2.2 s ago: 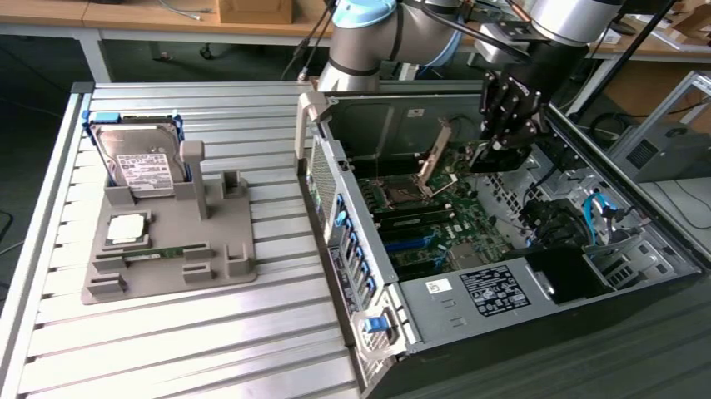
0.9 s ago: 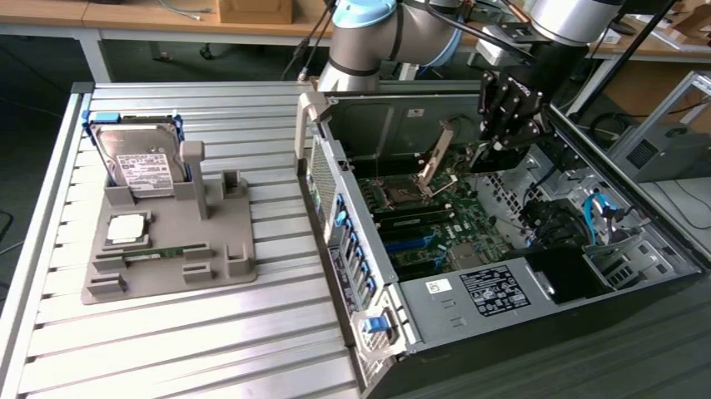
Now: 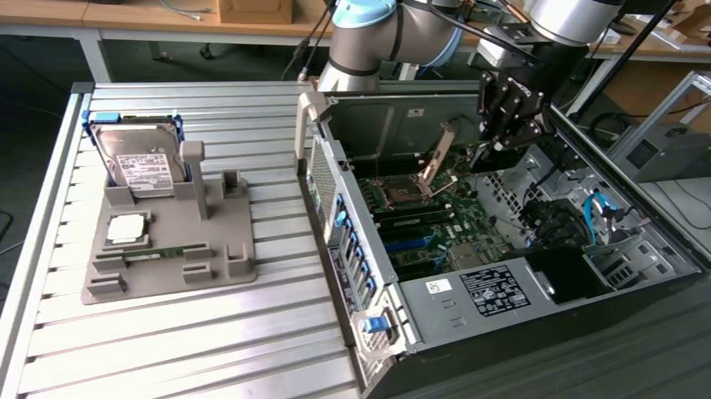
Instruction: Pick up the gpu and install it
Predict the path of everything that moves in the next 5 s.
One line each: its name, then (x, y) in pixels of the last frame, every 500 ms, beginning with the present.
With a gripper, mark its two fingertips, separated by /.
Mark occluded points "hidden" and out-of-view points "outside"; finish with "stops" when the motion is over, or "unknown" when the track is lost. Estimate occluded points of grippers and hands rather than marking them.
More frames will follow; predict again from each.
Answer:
graphics card with metal bracket: (475, 157) (476, 158) (477, 159) (477, 161) (478, 162) (478, 164) (479, 166) (479, 167) stops
gripper: (480, 149)/(486, 157) (480, 149)/(486, 157) (480, 151)/(487, 159) (481, 152)/(488, 160) (482, 154)/(488, 162) (483, 155)/(489, 164) (483, 157)/(490, 165) stops

